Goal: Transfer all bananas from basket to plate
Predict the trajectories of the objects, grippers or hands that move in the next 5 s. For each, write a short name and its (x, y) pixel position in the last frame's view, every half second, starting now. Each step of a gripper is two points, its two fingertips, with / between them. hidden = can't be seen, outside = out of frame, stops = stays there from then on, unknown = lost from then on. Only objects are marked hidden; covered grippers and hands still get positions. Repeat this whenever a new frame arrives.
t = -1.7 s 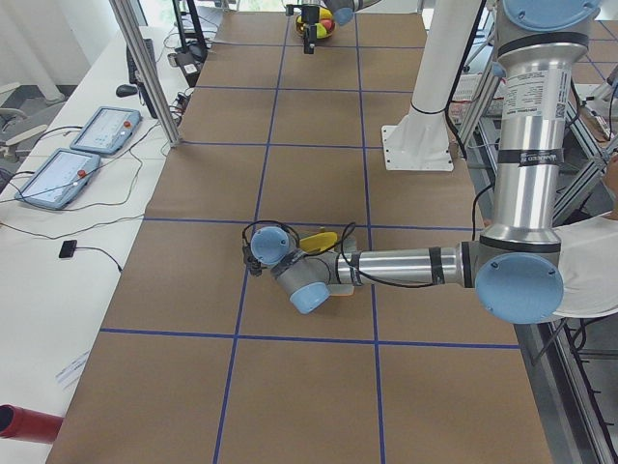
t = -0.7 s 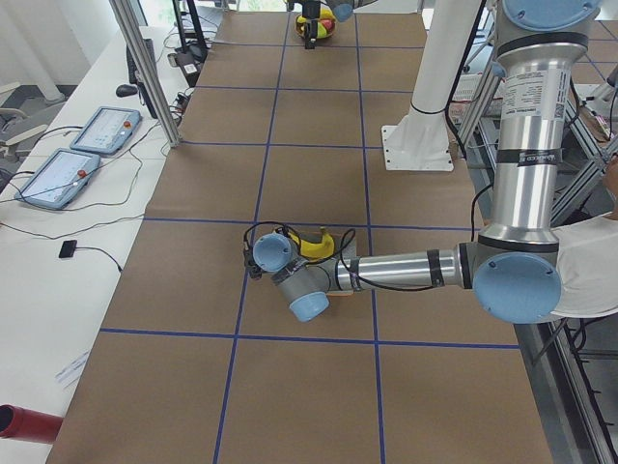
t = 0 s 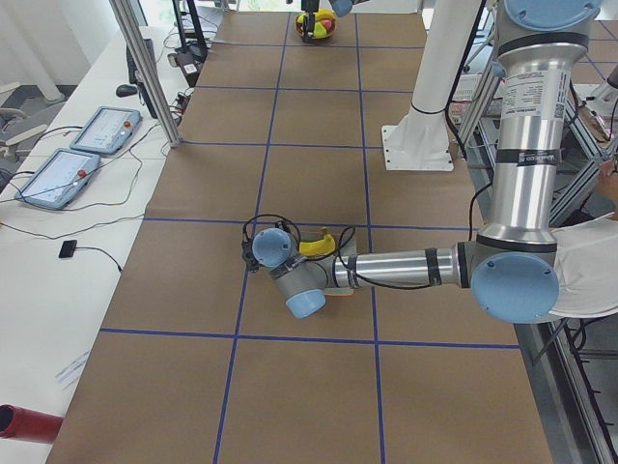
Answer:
yellow banana: (313, 14) (313, 14) (313, 14) (313, 14) (313, 14) (313, 14) (313, 14) (313, 14) (311, 13) (307, 12) (292, 14)
robot's left gripper: (294, 262)/(288, 233) (273, 261)/(267, 230) (258, 267)/(252, 235) (244, 276)/(242, 243) (231, 289)/(233, 256) (232, 298)/(236, 264) (234, 299)/(237, 265) (234, 299)/(238, 265) (235, 299)/(238, 266) (235, 298)/(238, 265) (230, 282)/(230, 248)
robot's right gripper: (311, 45)/(308, 45) (299, 28)/(300, 27) (304, 15)/(306, 11) (318, 7)/outside (328, 9)/outside (332, 13)/(330, 3) (332, 17)/(331, 8) (333, 20)/(332, 13) (331, 20)/(331, 16) (327, 14)/(325, 11) (315, 11)/(313, 8)

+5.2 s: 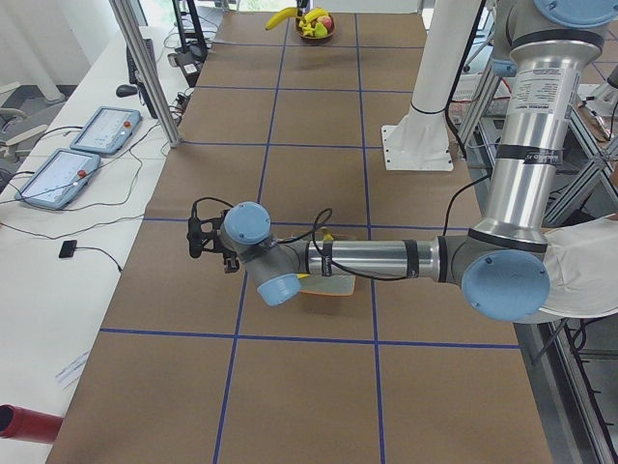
yellow banana: (283, 15) (281, 44) (279, 72) (284, 81) (288, 83) (289, 83) (290, 82) (290, 82) (287, 95) (286, 130) (288, 194)
robot's left gripper: (227, 262)/(225, 230) (223, 219)/(221, 188) (237, 166)/(231, 138) (262, 126)/(252, 101) (277, 111)/(266, 88) (278, 103)/(265, 80) (277, 101)/(265, 81) (275, 95)/(269, 84) (275, 100)/(269, 91) (263, 145)/(256, 136) (272, 214)/(265, 204)
robot's right gripper: (303, 18)/(301, 16) (288, 49)/(287, 48) (295, 78)/(294, 77) (300, 85)/(299, 85) (303, 89)/(302, 89) (306, 90)/(305, 91) (307, 88)/(307, 89) (305, 87)/(304, 89) (304, 83)/(302, 86) (303, 70)/(302, 73) (297, 70)/(298, 70)

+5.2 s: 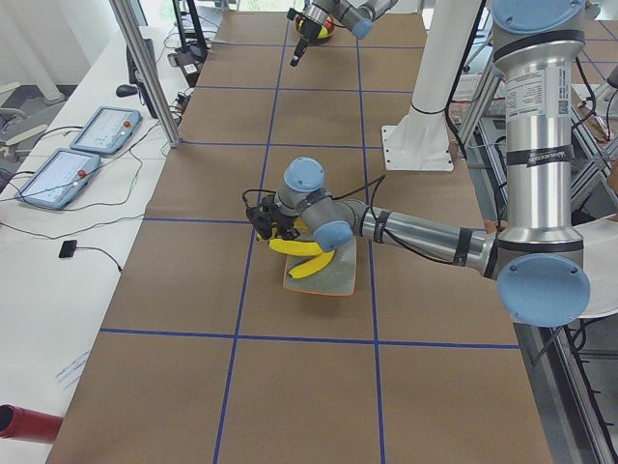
yellow banana: (289, 226) (311, 238) (322, 251) (325, 256) (325, 260) (325, 264) (322, 269) stops
robot's left gripper: (277, 234)/(270, 224) (294, 249)/(286, 239) (309, 270)/(299, 262) (312, 274)/(303, 267) (315, 280)/(305, 273) (316, 280)/(307, 273) (317, 281)/(307, 273) (322, 282)/(301, 265) (312, 262)/(291, 244) (279, 210)/(260, 190) (269, 182)/(251, 162)
robot's right gripper: (294, 68)/(296, 67) (289, 66)/(292, 64) (287, 66)/(291, 64) (287, 59)/(291, 55) (286, 55)/(290, 51) (286, 55)/(290, 51) (286, 54)/(290, 50) (285, 53)/(289, 49) (286, 46)/(290, 42) (297, 27)/(301, 21) (310, 22)/(308, 13)

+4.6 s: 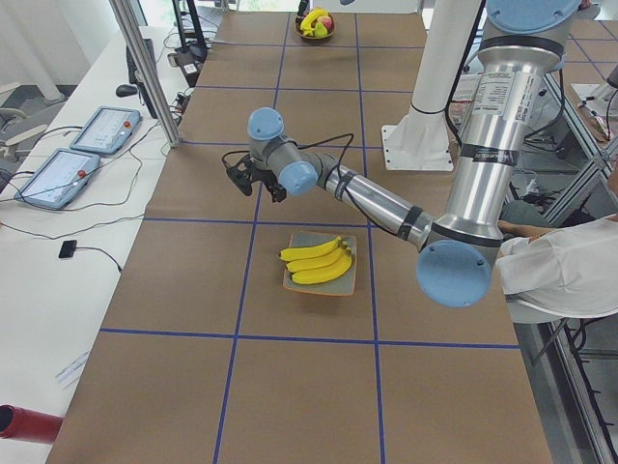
yellow banana: (313, 17) (313, 17) (313, 17) (313, 17) (311, 19) (310, 19) (310, 19) (310, 19) (310, 19) (307, 18) (299, 15)
robot's left gripper: (276, 204)/(258, 184) (269, 181)/(251, 161) (268, 178)/(251, 158) (267, 177)/(250, 157) (268, 177)/(251, 157) (269, 176)/(252, 156) (270, 174)/(253, 154) stops
robot's right gripper: (299, 26)/(302, 19) (311, 22)/(309, 13) (310, 18)/(304, 10) (312, 18)/(304, 11) (317, 21)/(309, 16) (321, 18)/(311, 13) (323, 18)/(314, 13) (324, 18)/(316, 14) (325, 18)/(317, 14) (321, 18)/(317, 16) (313, 12)/(309, 9)

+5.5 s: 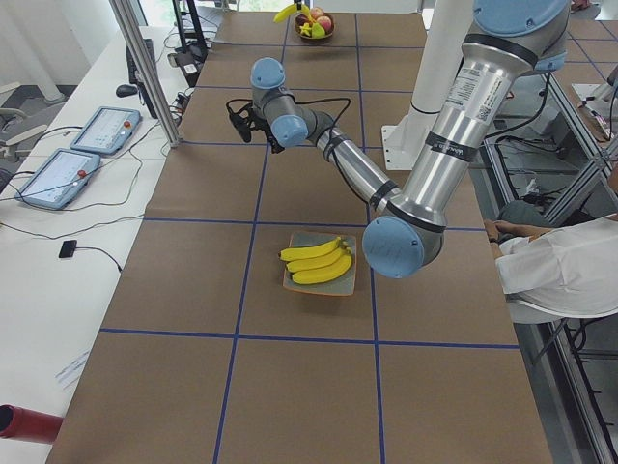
yellow banana: (292, 12) (289, 30) (293, 44) (298, 58) (300, 66) (301, 66) (301, 65) (300, 71) (298, 91) (296, 111) (296, 150)
robot's left gripper: (274, 152)/(260, 131) (280, 130)/(267, 108) (279, 118)/(269, 95) (283, 103)/(273, 80) (289, 85)/(279, 63) (289, 81)/(279, 60) (288, 79)/(281, 64) (287, 75)/(282, 66) (290, 79)/(285, 71) (284, 117)/(279, 108) (279, 182)/(274, 173)
robot's right gripper: (303, 12)/(300, 11) (297, 31)/(296, 30) (301, 57)/(300, 56) (304, 66)/(303, 65) (305, 67)/(305, 67) (305, 68)/(305, 68) (306, 66)/(305, 66) (305, 64)/(304, 65) (303, 59)/(303, 61) (299, 50)/(299, 53) (297, 49)/(299, 51)

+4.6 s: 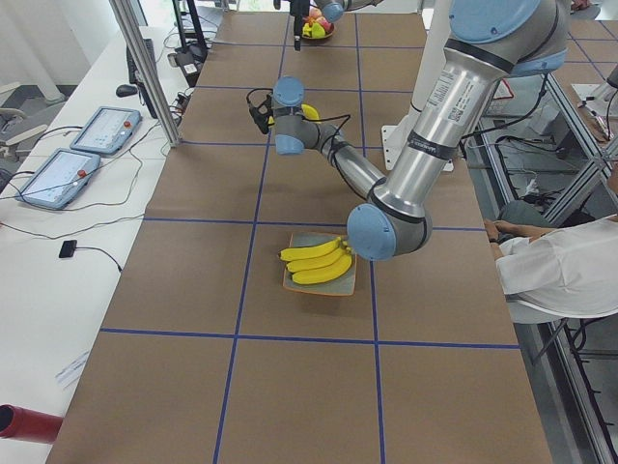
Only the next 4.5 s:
yellow banana: (295, 113) (296, 155) (296, 196) (301, 214) (307, 225) (309, 233) (310, 238) stops
robot's left gripper: (282, 124)/(277, 115) (280, 188)/(274, 179) (281, 212)/(276, 204) (286, 230)/(281, 222) (293, 236)/(288, 230) (297, 245)/(292, 238) (297, 249)/(292, 243) (298, 252)/(290, 241) (297, 241)/(287, 224) (281, 225)/(278, 203)
robot's right gripper: (299, 50)/(299, 53) (297, 49)/(299, 51) (295, 50)/(298, 51) (295, 50)/(298, 51) (295, 50)/(298, 50) (296, 49)/(298, 50) (296, 49)/(298, 50) (296, 49)/(298, 49) (295, 46)/(298, 47) (290, 29)/(294, 28)

